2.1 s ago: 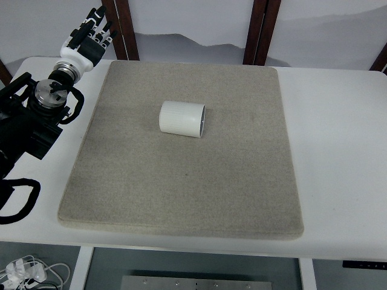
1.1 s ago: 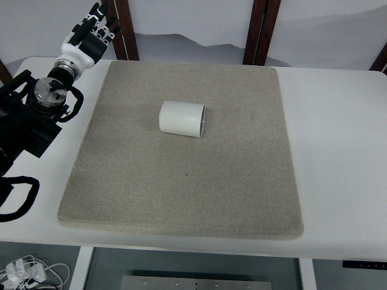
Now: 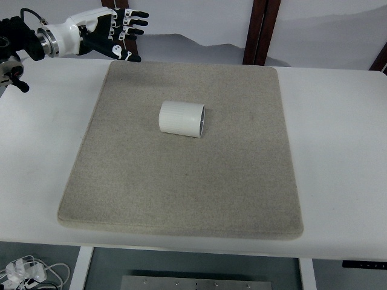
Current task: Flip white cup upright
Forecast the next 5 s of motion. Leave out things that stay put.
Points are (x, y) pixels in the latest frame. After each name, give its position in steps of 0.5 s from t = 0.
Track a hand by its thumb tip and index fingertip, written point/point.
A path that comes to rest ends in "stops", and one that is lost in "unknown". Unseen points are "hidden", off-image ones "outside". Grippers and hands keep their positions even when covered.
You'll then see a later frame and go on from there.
white cup: (182, 119) (182, 119) (182, 119) (182, 119) (182, 119) (181, 120) (181, 121) (178, 112) (178, 84) (178, 56) (176, 61)
black and white robot hand: (140, 60)/(148, 15) (143, 79)/(161, 36) (146, 97)/(174, 56) (159, 114)/(190, 76) (176, 130)/(207, 95) (177, 134)/(208, 101) (178, 139)/(209, 106) (176, 127)/(201, 97) (176, 96)/(193, 62) (176, 66)/(186, 27) (175, 70)/(180, 31)

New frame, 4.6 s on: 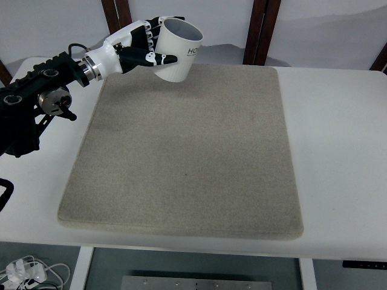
white cup: (178, 50) (175, 65) (173, 80) (171, 93) (170, 97) (169, 101) (167, 106) (163, 112) stops
black and white robot hand: (176, 59)/(184, 19) (174, 74)/(179, 35) (173, 88)/(175, 51) (172, 101)/(171, 65) (172, 105)/(169, 69) (172, 109)/(168, 72) (156, 87)/(151, 47) (137, 58)/(131, 14) (111, 22)/(97, 0) (107, 24)/(102, 4) (104, 27)/(108, 9)

